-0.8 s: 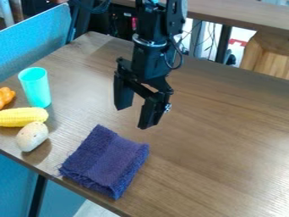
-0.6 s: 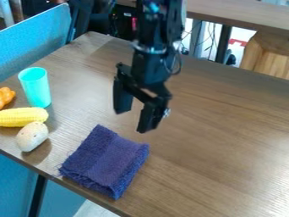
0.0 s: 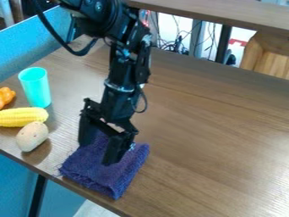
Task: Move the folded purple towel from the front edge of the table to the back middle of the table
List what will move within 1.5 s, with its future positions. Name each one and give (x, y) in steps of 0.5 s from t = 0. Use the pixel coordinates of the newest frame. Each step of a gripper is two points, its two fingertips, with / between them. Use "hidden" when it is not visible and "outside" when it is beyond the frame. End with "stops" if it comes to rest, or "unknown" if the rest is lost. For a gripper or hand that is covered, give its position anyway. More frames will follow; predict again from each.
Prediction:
folded purple towel: (105, 162) (111, 157) (137, 136) (164, 114)
black robot gripper: (86, 144)/(108, 164) (86, 155)/(107, 172) (114, 134)/(135, 149) (142, 113)/(163, 125)

